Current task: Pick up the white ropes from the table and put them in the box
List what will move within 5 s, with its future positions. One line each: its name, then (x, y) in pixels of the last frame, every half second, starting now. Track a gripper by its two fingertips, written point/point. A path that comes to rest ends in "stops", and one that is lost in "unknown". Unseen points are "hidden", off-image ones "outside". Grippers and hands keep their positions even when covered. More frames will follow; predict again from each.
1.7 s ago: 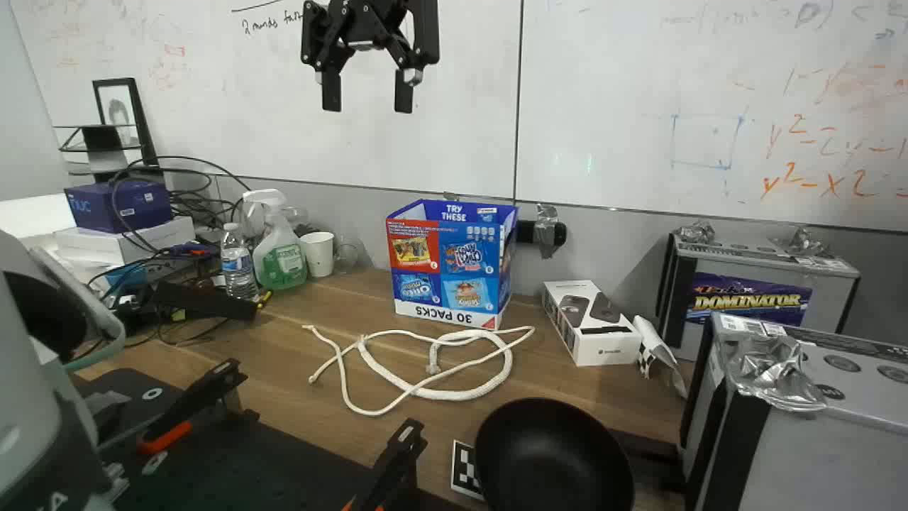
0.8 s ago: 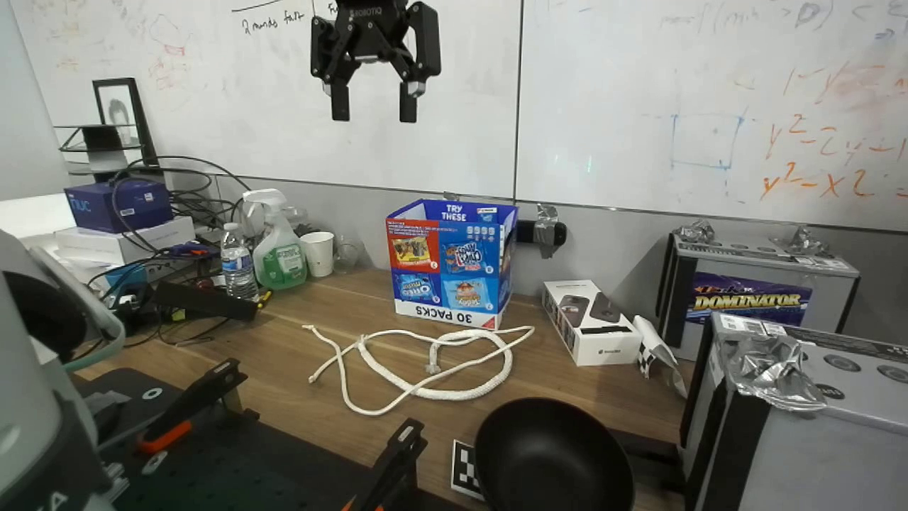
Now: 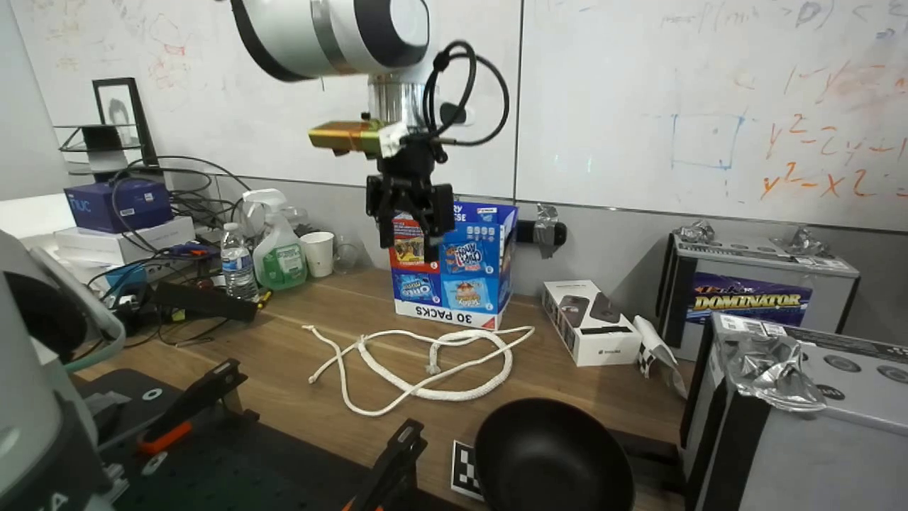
thick white rope: (437, 366) (437, 366) (437, 366) (437, 366) (437, 366) (437, 366) (436, 368) (436, 369) (441, 348) (447, 303) (453, 215)
gripper: (431, 260)/(389, 247) (449, 323)/(412, 303) (458, 367)/(424, 343) (478, 403)/(445, 374) (485, 406)/(452, 376) (486, 405)/(453, 375) (478, 405)/(459, 387) (475, 400)/(471, 396) (477, 378)/(473, 375) (491, 289)/(487, 287) (501, 181)/(497, 181)

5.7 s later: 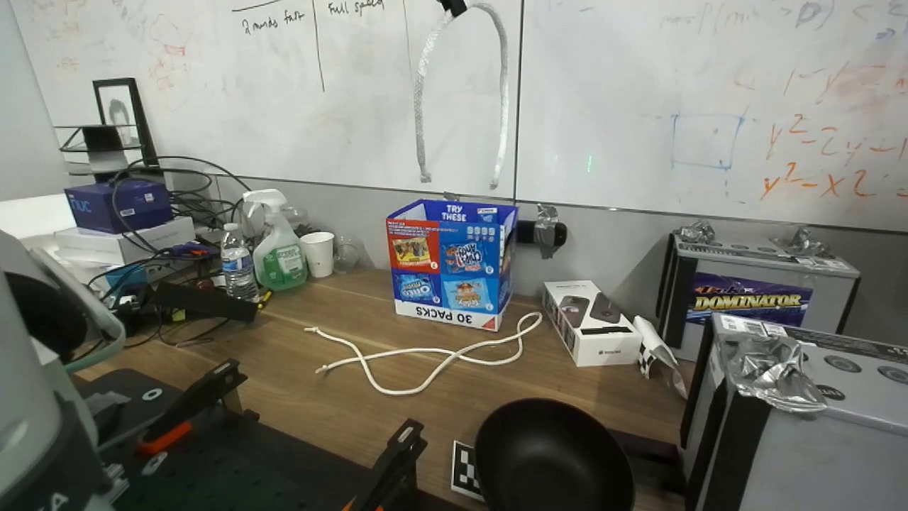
thick white rope: (461, 85) (461, 85) (460, 111) (454, 137) (454, 147) (457, 190) hidden hidden hidden hidden hidden
gripper: (462, 12)/(458, 15) (462, 16)/(459, 18) (463, 51)/(460, 52) (458, 80)/(455, 81) (458, 94)/(455, 95) (461, 95)/(453, 97) (467, 90)/(447, 94) (464, 90)/(439, 102) (452, 122)/(421, 132) (440, 202)/(405, 199) (430, 263)/(397, 251)

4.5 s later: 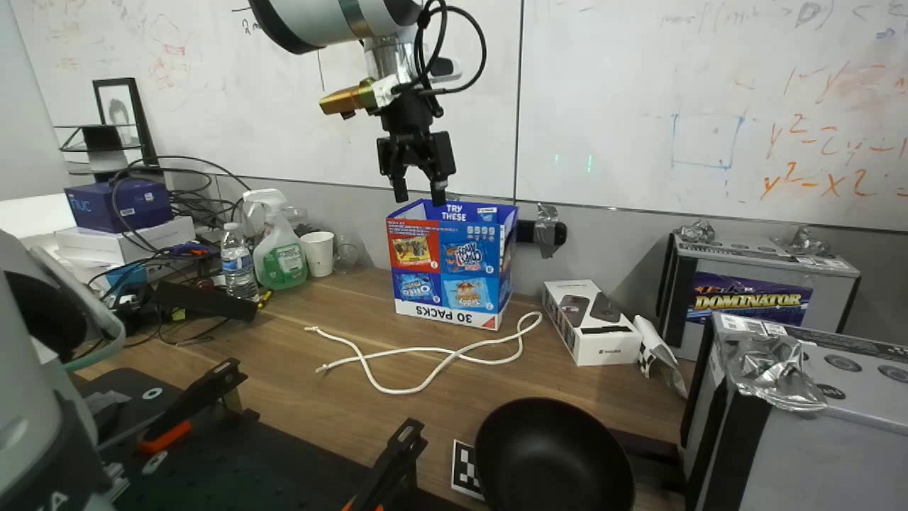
gripper: (440, 206)/(404, 203) (430, 266)/(397, 254) (438, 306)/(409, 288) (457, 339)/(429, 319) (459, 359)/(433, 337) (460, 366)/(435, 343) (461, 369)/(437, 345) (464, 369)/(441, 344) (465, 368)/(442, 343) (467, 368)/(444, 344) (467, 367)/(448, 347)

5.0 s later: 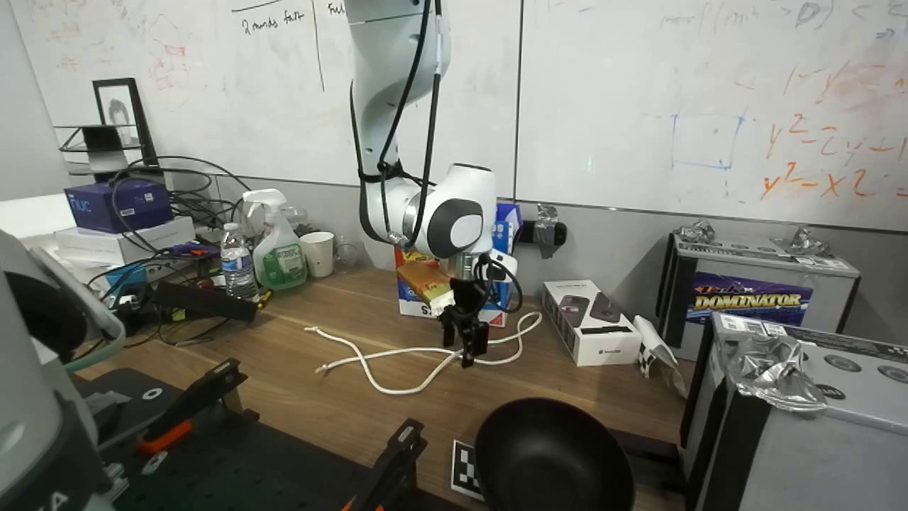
thin white rope: (426, 353) (427, 352) (428, 348) (433, 328) (458, 270) (468, 206) (464, 151) (460, 96) (464, 92) (475, 129) (464, 150)
gripper: (467, 367)/(448, 347) (463, 359)/(458, 353) (462, 352)/(461, 351) (476, 296)/(475, 295) (489, 202)/(488, 201) (467, 73)/(466, 74) outside outside (461, 0)/(460, 1) (473, 58)/(472, 58) (465, 87)/(464, 87)

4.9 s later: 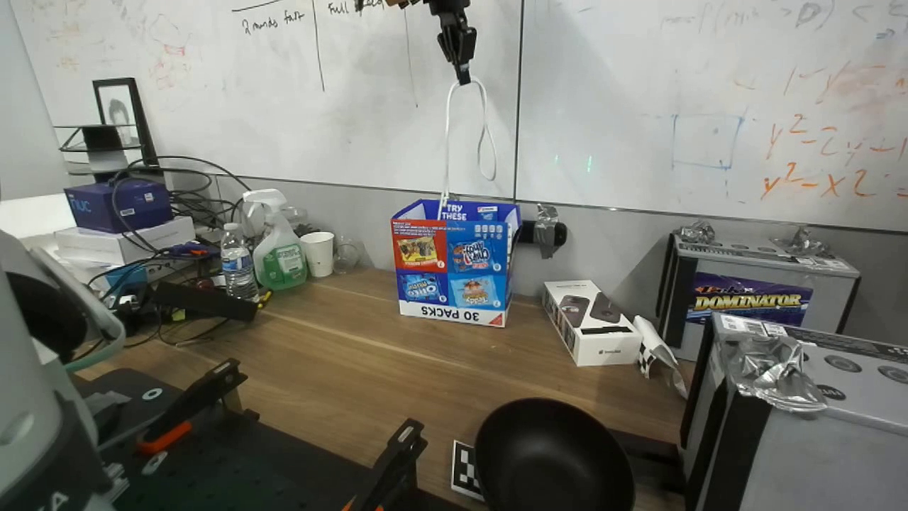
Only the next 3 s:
gripper: (467, 84)/(466, 84) (457, 104)/(455, 104) (451, 125)/(450, 125) (454, 139)/(444, 139) (467, 141)/(440, 143) (483, 148)/(443, 154) (482, 145)/(429, 150)

